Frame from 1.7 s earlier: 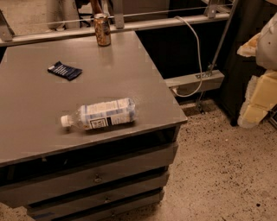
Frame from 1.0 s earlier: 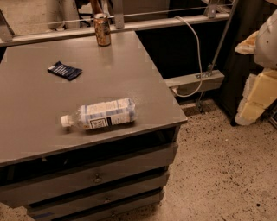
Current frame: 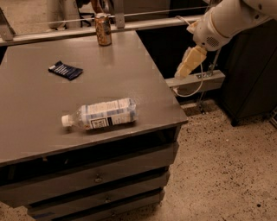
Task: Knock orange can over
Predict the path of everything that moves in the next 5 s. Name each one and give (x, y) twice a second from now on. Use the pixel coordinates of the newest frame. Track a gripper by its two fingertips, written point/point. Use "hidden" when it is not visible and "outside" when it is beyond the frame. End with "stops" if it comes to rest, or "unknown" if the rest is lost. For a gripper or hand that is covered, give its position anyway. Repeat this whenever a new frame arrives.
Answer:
robot gripper with yellow fingers: (178, 77)/(187, 29) (173, 76)/(184, 30) (160, 70)/(176, 28) (136, 60)/(153, 27) (115, 51)/(132, 23) (100, 44)/(117, 19) (95, 41)/(109, 18) (94, 45)/(107, 20) (93, 47)/(107, 23) stops

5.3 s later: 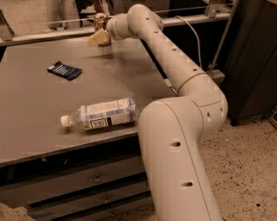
orange can: (103, 30) (103, 30) (100, 30) (102, 29) (107, 28) (110, 28) (115, 28) (124, 43) (127, 57) (125, 66) (120, 67)
robot gripper with yellow fingers: (89, 42)/(105, 20) (89, 41)/(104, 20) (92, 36)/(101, 25) (97, 35)/(103, 27) (103, 35)/(109, 27) (108, 35)/(112, 26) (116, 37)/(116, 25) (128, 50)/(124, 37) (133, 63)/(126, 50) (132, 71)/(122, 58) (127, 71)/(117, 59)

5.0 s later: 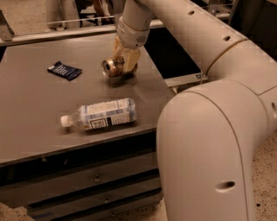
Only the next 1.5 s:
orange can: (120, 67) (122, 73) (123, 76) (124, 76)
robot gripper with yellow fingers: (127, 71)/(117, 59) (133, 78)/(111, 46) (138, 81)/(112, 40) (141, 81)/(116, 37)

